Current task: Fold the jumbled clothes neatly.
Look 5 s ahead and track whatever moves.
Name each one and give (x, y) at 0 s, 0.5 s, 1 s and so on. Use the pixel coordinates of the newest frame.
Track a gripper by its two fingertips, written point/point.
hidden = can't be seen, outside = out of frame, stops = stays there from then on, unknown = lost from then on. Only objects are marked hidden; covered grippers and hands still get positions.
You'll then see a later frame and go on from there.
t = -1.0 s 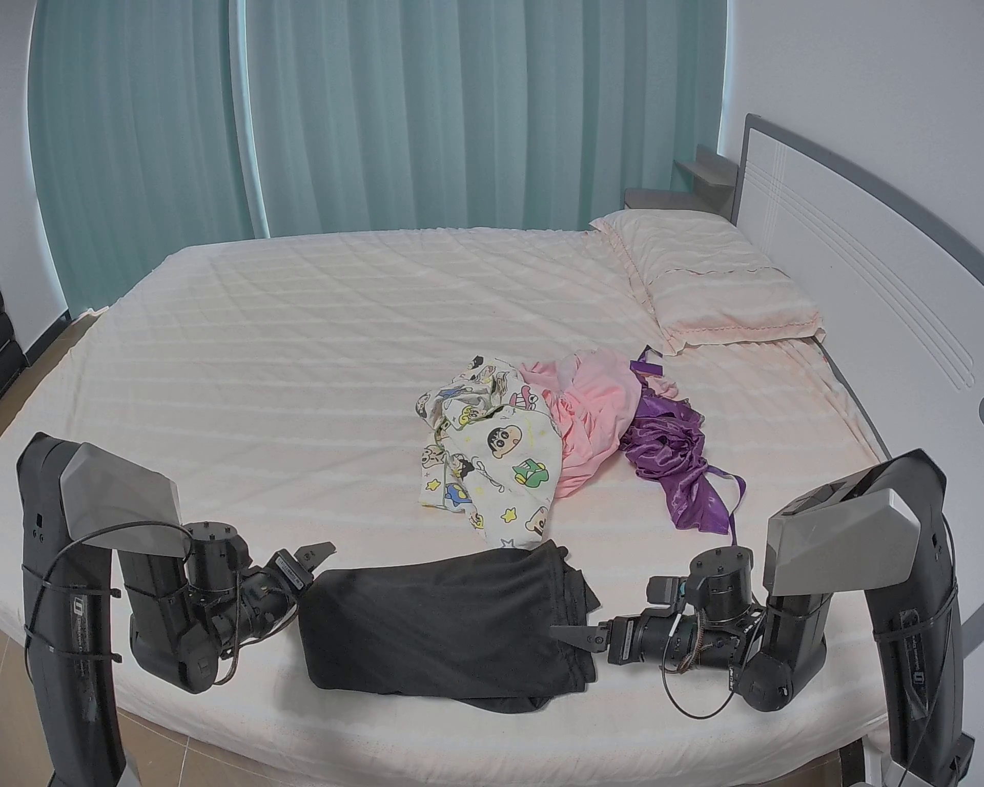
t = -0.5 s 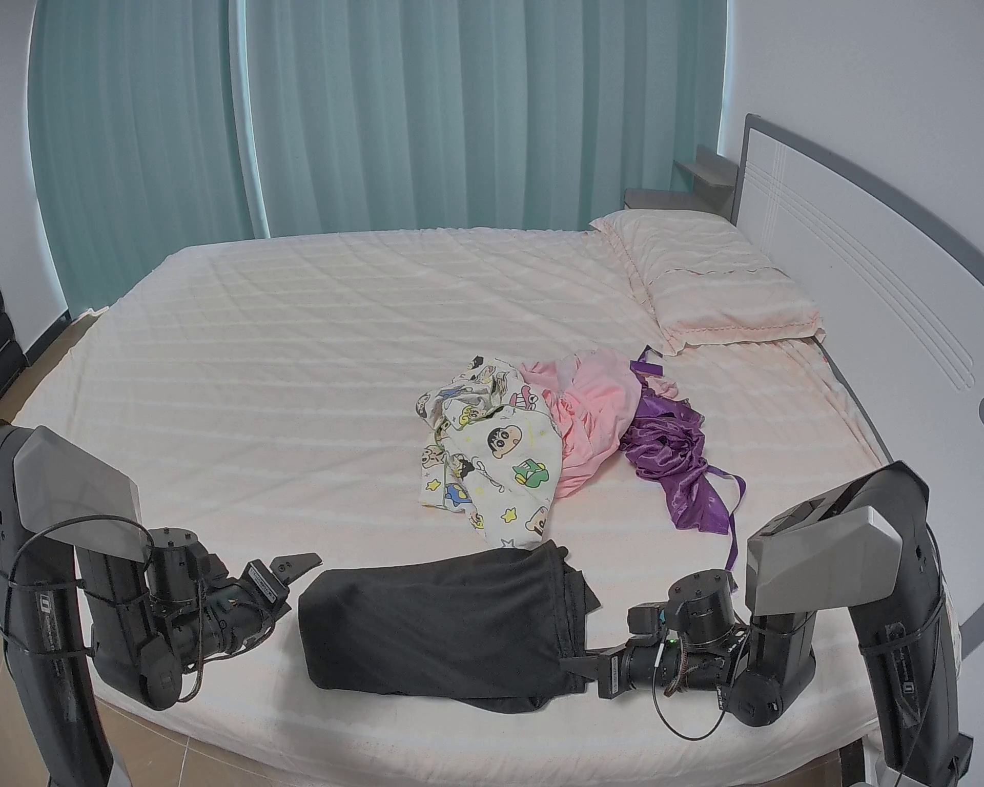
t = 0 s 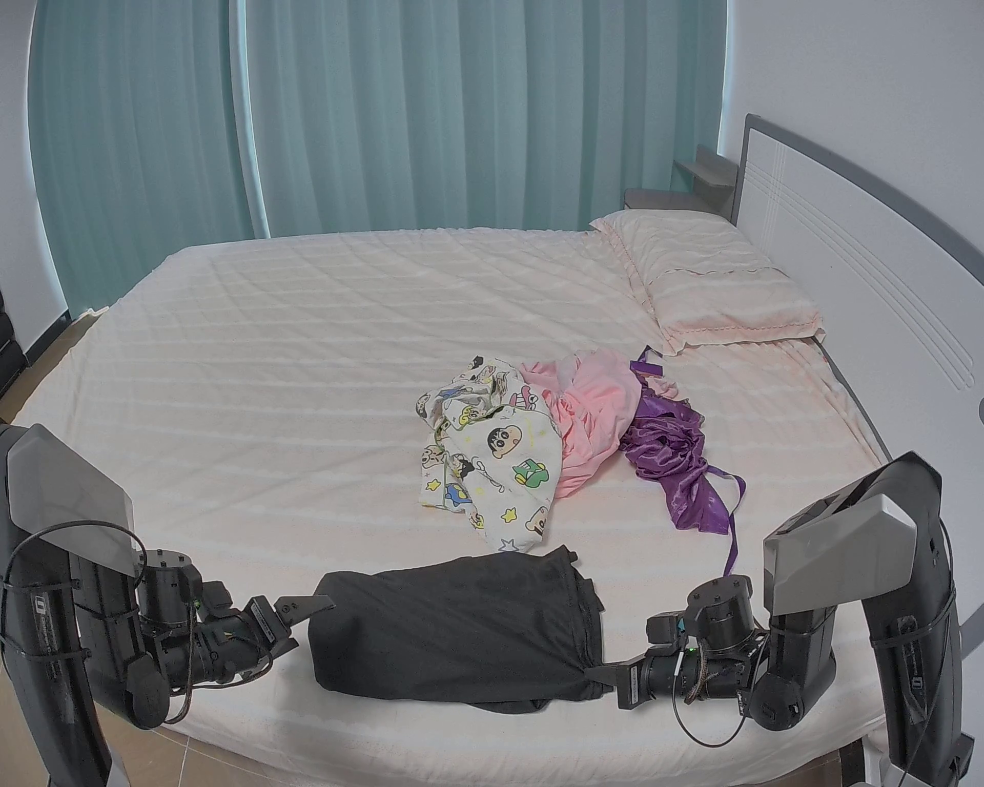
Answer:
robot's left gripper: (295, 639)/(329, 601) (294, 639)/(328, 600) (292, 627)/(322, 582) (292, 623)/(321, 578) (292, 623)/(322, 579) (313, 599)/(343, 548) (337, 606)/(382, 568) (338, 616)/(384, 580) (323, 570)/(358, 520) (235, 516)/(272, 466) (149, 578)/(189, 540)
robot's right gripper: (589, 668)/(592, 667) (576, 619)/(624, 609) (546, 538)/(595, 550) (556, 549)/(561, 550) (571, 532)/(576, 534) (556, 513)/(605, 532) (564, 508)/(612, 527) (567, 515)/(615, 534) (603, 503)/(648, 524) (690, 467)/(731, 494) (788, 481)/(825, 498)

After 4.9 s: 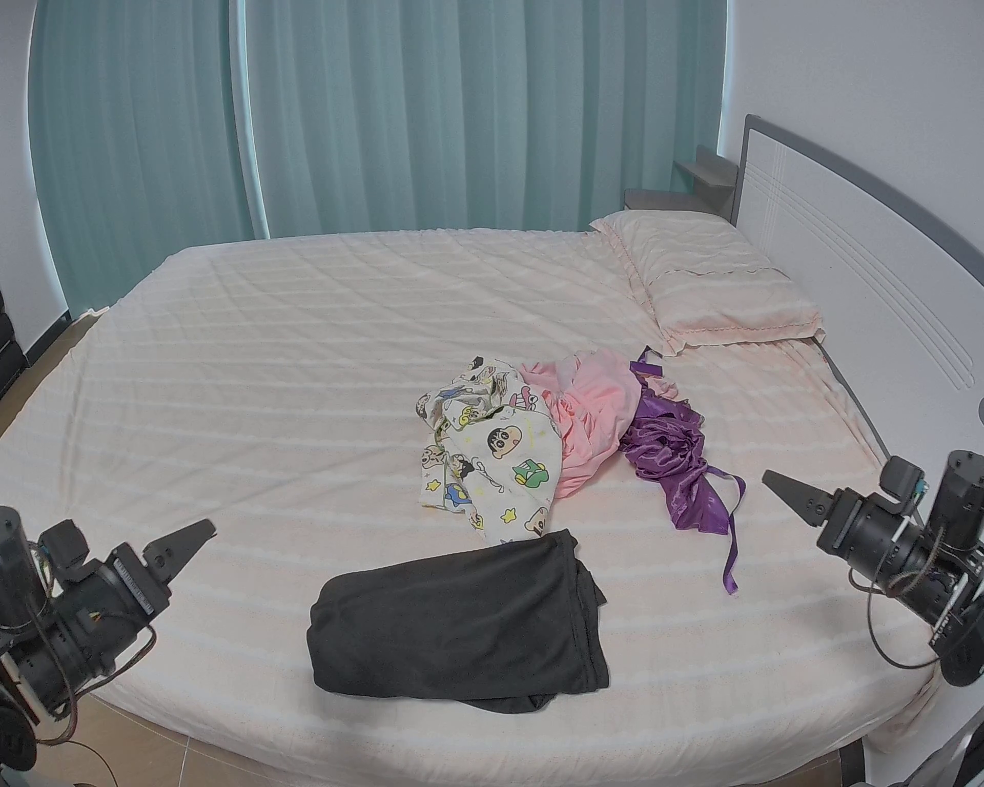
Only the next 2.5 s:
robot's left gripper: (169, 568)/(211, 526) (88, 615)/(126, 596) (33, 645)/(87, 653) (19, 646)/(83, 666) (46, 655)/(116, 693) (46, 655)/(117, 694)
robot's right gripper: (767, 474)/(806, 493) (854, 557)/(887, 557) (898, 666)/(938, 631) (916, 666)/(969, 619) (900, 684)/(956, 631) (922, 664)/(976, 627)

